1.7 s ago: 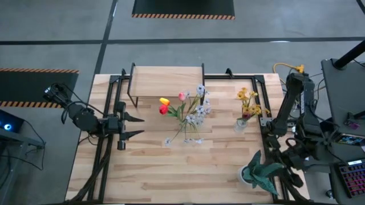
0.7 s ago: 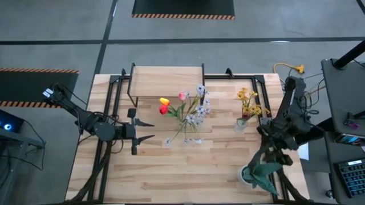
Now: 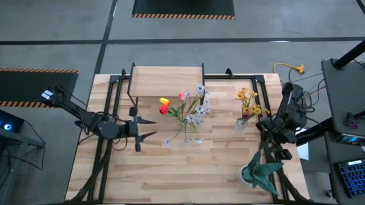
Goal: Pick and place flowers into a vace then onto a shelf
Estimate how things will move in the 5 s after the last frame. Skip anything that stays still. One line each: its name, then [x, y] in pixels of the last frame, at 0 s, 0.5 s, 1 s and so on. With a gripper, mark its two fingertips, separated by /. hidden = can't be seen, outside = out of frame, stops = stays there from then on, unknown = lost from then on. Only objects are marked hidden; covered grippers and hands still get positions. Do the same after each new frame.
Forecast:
glass vase with tulips and pale blue flowers: [186, 114] [186, 114] [186, 114] [186, 114] [186, 114] [185, 113] [185, 112] [169, 97] [148, 78] [145, 67] [143, 58]
robot's left gripper: [156, 123]/[157, 131] [157, 125]/[158, 132] [166, 116]/[169, 127] [179, 116]/[183, 127] [183, 113]/[186, 124] [183, 114]/[186, 122] [184, 115]/[186, 121] [177, 106]/[180, 113] [152, 81]/[157, 86] [139, 68]/[146, 71] [139, 67]/[146, 70]

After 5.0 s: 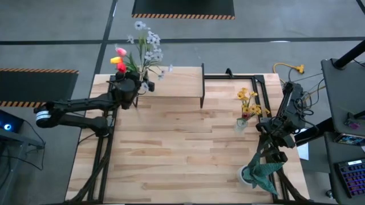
robot's left gripper: [139, 67]/[146, 70] [138, 68]/[146, 70] [135, 67]/[147, 71] [137, 73]/[148, 80] [149, 99]/[153, 111] [146, 116]/[146, 120] [144, 118]/[144, 118] stops
robot's right gripper: [260, 157]/[258, 153] [260, 157]/[257, 152] [260, 157]/[257, 152] [260, 157]/[257, 152] [257, 152]/[254, 147] [257, 153]/[255, 148] [251, 157]/[246, 144] [248, 149]/[245, 137] [247, 144]/[249, 134] [246, 142]/[250, 134] [246, 134]/[252, 127]

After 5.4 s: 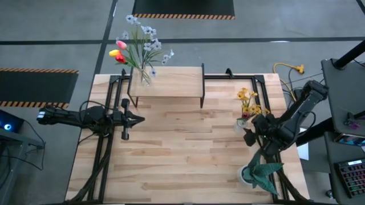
glass vase with yellow and dark red flowers: [246, 111] [246, 111] [247, 110] [247, 110] [248, 110] [247, 109] [245, 108] [237, 105] [227, 102] [216, 80] [203, 63]
robot's right gripper: [244, 128]/[251, 122] [242, 126]/[249, 121] [240, 123]/[248, 118] [240, 121]/[248, 117] [242, 122]/[246, 119] [242, 121]/[246, 119] [238, 121]/[241, 119] [227, 124]/[229, 121] [218, 122]/[219, 119] [207, 98]/[208, 94] [200, 81]/[201, 77]

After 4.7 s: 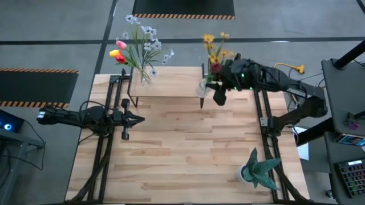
glass vase with yellow and dark red flowers: [212, 66] [196, 61] [190, 58] [187, 57] stops
robot's right gripper: [207, 87]/[208, 83] [195, 80]/[196, 76] [188, 71]/[190, 68] [185, 73]/[187, 70] [185, 75]/[186, 71] [189, 79]/[193, 70] [198, 104]/[199, 95] [215, 128]/[214, 121] [224, 123]/[224, 120] [229, 122]/[229, 122] [228, 123]/[228, 123]

